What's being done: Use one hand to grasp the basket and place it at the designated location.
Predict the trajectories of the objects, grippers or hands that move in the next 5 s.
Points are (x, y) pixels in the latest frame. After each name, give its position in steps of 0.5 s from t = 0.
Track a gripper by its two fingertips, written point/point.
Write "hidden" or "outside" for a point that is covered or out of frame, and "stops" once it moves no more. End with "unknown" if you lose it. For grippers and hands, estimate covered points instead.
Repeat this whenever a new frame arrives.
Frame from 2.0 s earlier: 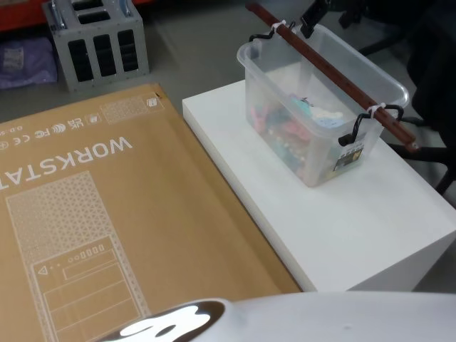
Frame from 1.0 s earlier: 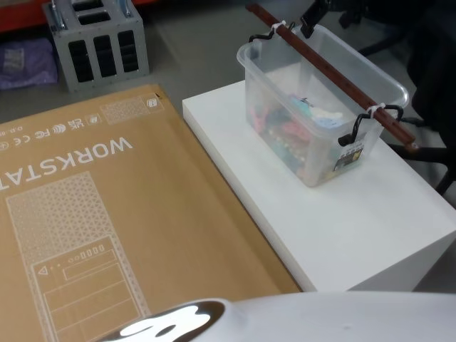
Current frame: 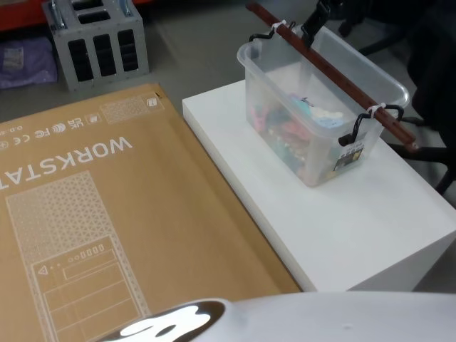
clear plastic basket with brown rod handle: (322, 102) (326, 102) (326, 102) (326, 102) (326, 102) (327, 102) (327, 90) (326, 76) (316, 63) (291, 53) (267, 43)
black two-finger gripper: (307, 46)/(343, 34) (311, 58)/(346, 48) (312, 68)/(348, 56) (315, 81)/(349, 68) (318, 85)/(346, 73) (323, 79)/(336, 72) (324, 65)/(334, 59) (325, 48)/(335, 43) (317, 33)/(327, 28) (298, 18)/(308, 15) (278, 3)/(288, 3)

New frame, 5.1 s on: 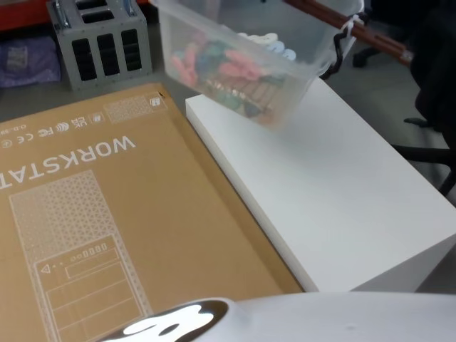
clear plastic basket with brown rod handle: (262, 41) (223, 66) (184, 90) (151, 128) (137, 170) (134, 195) (137, 210) (140, 225) (145, 233) (147, 236) (147, 237)
black two-finger gripper: (274, 0)/(284, 0) (235, 33)/(243, 28) (197, 66)/(202, 56) (169, 106)/(170, 92) (154, 146)/(152, 131) (151, 172)/(148, 158) (153, 191)/(149, 177) (155, 210)/(150, 196) (159, 218)/(153, 204) (160, 223)/(154, 207) (161, 225)/(153, 207)

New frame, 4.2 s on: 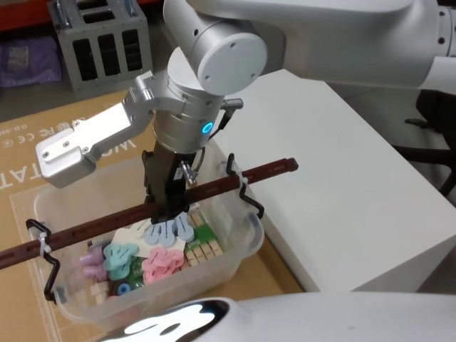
black two-finger gripper: (160, 221)/(155, 207) (161, 224)/(154, 207) (161, 226)/(153, 207) (161, 229)/(149, 202) (163, 227)/(144, 180) (159, 199)/(141, 148) (158, 185)/(140, 133) (158, 197)/(139, 145) (161, 217)/(140, 166) (164, 233)/(143, 183) (163, 239)/(143, 190)

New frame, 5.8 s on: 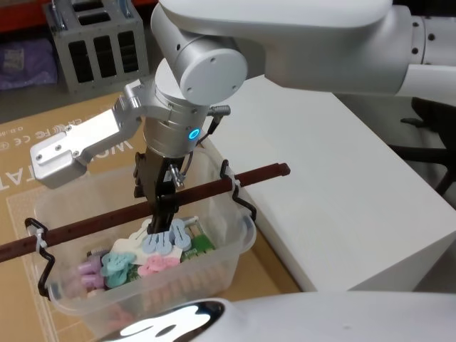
clear plastic basket with brown rod handle: (144, 238) (144, 229) (144, 220) (144, 212) (150, 171) (177, 113) (218, 75) (270, 54) (310, 56) (324, 74) (333, 96)
black two-finger gripper: (157, 232)/(142, 197) (156, 218)/(145, 189) (154, 204)/(148, 181) (153, 190)/(151, 173) (160, 147)/(161, 133) (187, 87)/(193, 75) (226, 45)/(233, 35) (273, 23)/(282, 15) (308, 26)/(318, 20) (321, 46)/(331, 41) (330, 70)/(340, 64)

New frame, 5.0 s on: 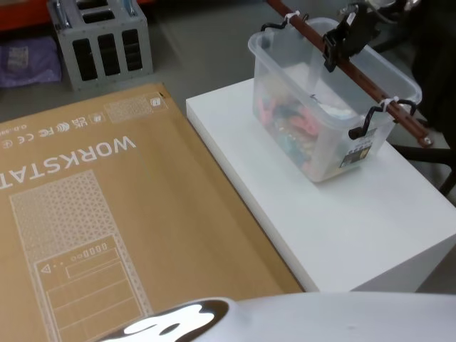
clear plastic basket with brown rod handle: (333, 96) (327, 101) (326, 103) stops
black two-finger gripper: (330, 70)/(340, 64) (324, 76)/(334, 70) (323, 80)/(333, 74) (322, 82)/(332, 76) (316, 79)/(336, 70) (310, 68)/(343, 57) (314, 46)/(352, 35) (315, 32)/(353, 22) stops

